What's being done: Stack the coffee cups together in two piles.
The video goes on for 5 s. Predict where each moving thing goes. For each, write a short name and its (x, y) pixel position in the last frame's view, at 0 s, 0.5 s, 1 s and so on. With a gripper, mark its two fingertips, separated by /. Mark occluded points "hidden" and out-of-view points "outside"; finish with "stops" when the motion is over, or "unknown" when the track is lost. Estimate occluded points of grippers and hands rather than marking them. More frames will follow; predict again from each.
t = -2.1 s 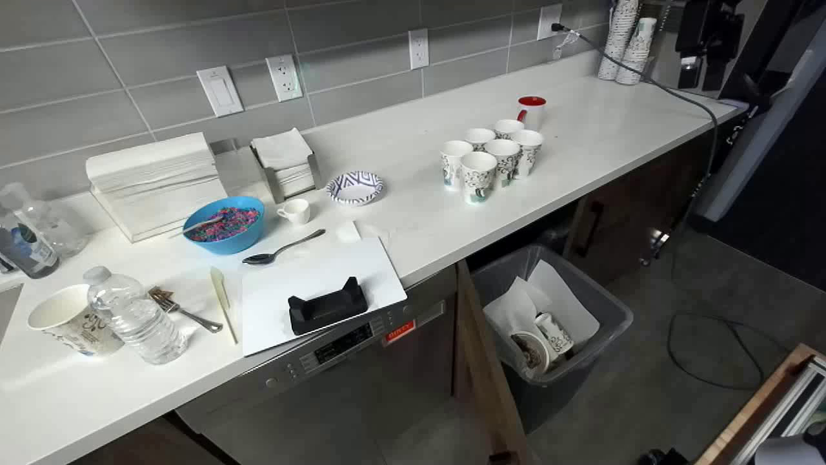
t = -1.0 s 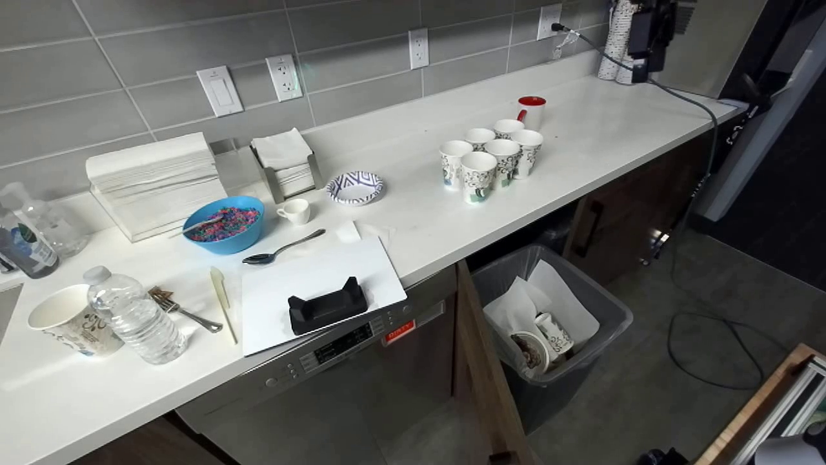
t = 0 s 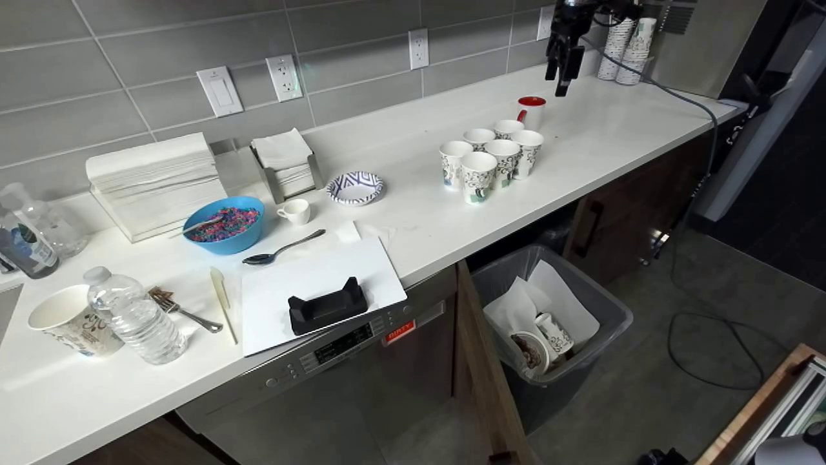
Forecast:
gripper: (550, 81)/(561, 96) (532, 103)/(553, 113) (530, 106)/(553, 115) (515, 106)/(535, 119) (513, 111)/(530, 126) (510, 122)/(527, 136) (510, 122)/(526, 137) (508, 126)/(524, 141) (508, 135)/(517, 144) (518, 135)/(519, 137) (525, 126)/(526, 127)

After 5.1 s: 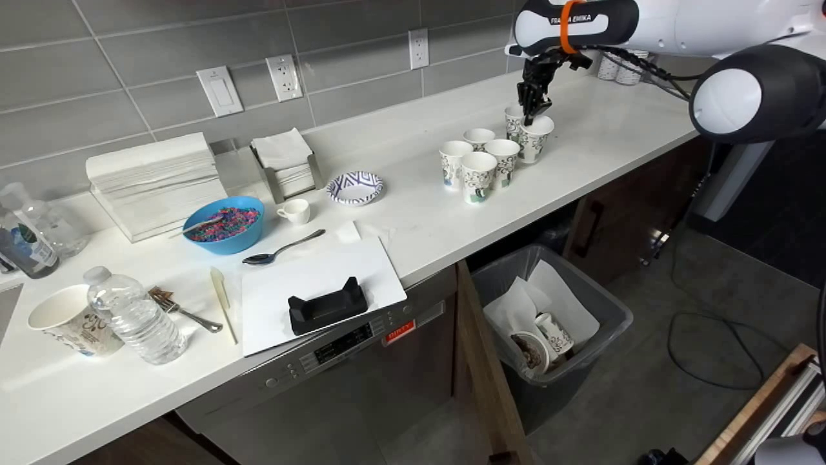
patterned paper coffee cup: (519, 130) (514, 118) (510, 105) (503, 101) (495, 107) (489, 112) (486, 114) stops
patterned paper coffee cup: (533, 139) (531, 127) (529, 114) (525, 109) (519, 115) (513, 120) (510, 122) (507, 124) (506, 125) (504, 137) (502, 153)
gripper: (527, 124)/(528, 125) (531, 104)/(533, 105) (524, 89)/(526, 90) (516, 93)/(517, 94) (508, 99)/(509, 99) (503, 105)/(505, 105) (499, 105)/(500, 106) (497, 107)/(499, 108) stops

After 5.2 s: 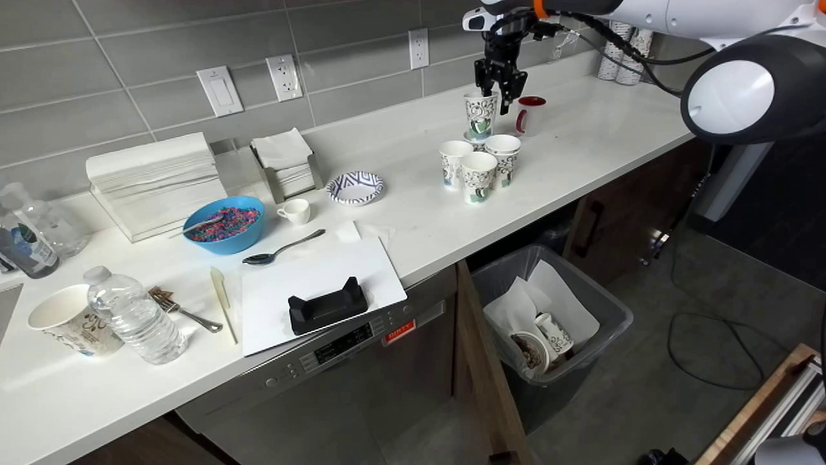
patterned paper coffee cup: (480, 116) (479, 141) (478, 149) stops
patterned paper coffee cup: (456, 165) (456, 165) (456, 165) (456, 165) (456, 165) (456, 165) (456, 166) (455, 166) (451, 156) (451, 126) (459, 102)
patterned paper coffee cup: (478, 177) (478, 177) (478, 177) (478, 177) (478, 177) (478, 177) (478, 177) (478, 177) (474, 165) (476, 136) (485, 113)
gripper: (488, 106)/(504, 113) (485, 104)/(509, 114) (484, 106)/(509, 116) (466, 112)/(492, 123) (457, 135)/(483, 144) (458, 148)/(484, 156) (463, 158)/(479, 163) (468, 161)/(471, 162) (462, 150)/(463, 150) (459, 121)/(460, 122) (475, 90)/(476, 91)

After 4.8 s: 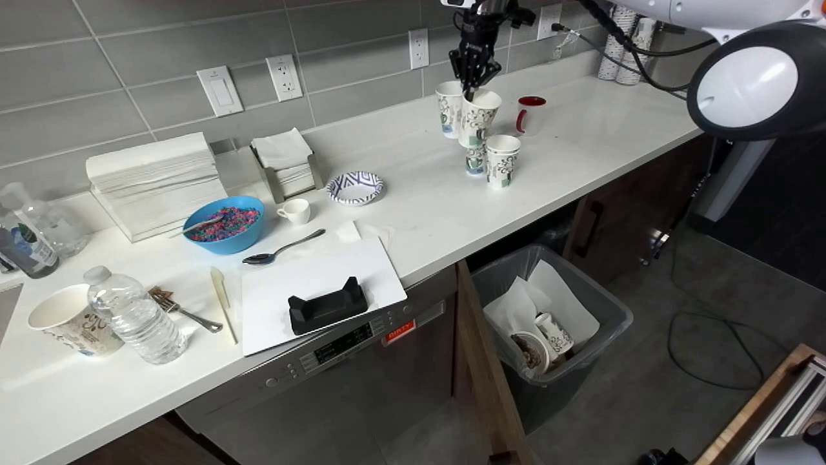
patterned paper coffee cup: (452, 108) (471, 93) (483, 96) (483, 101) (483, 107) (482, 108) (481, 109) (481, 110) (480, 115) (478, 146) (478, 146)
patterned paper coffee cup: (478, 119) (495, 105) (507, 105) (508, 111) (508, 116) (508, 118) (508, 119) (508, 119) (507, 130) (502, 156) (502, 156)
gripper: (467, 100)/(469, 101) (486, 85)/(488, 86) (498, 87)/(500, 87) (498, 93)/(500, 93) (498, 98)/(500, 99) (498, 101)/(499, 101) (497, 102)/(499, 103) (498, 102)/(499, 103) (493, 103)/(501, 106) (486, 101)/(510, 109) (484, 97)/(512, 107)

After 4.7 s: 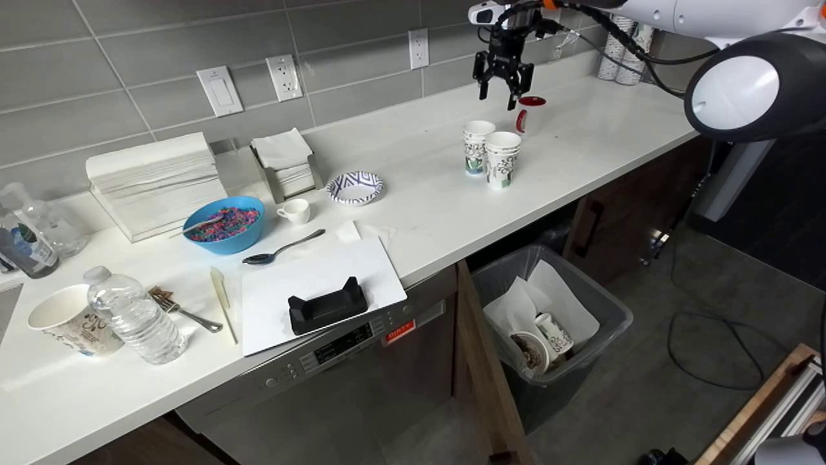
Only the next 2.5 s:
gripper: (485, 100)/(511, 109) (483, 96)/(510, 107) (472, 90)/(490, 103) (470, 79)/(473, 93) (482, 78)/(471, 92) (505, 80)/(486, 89)

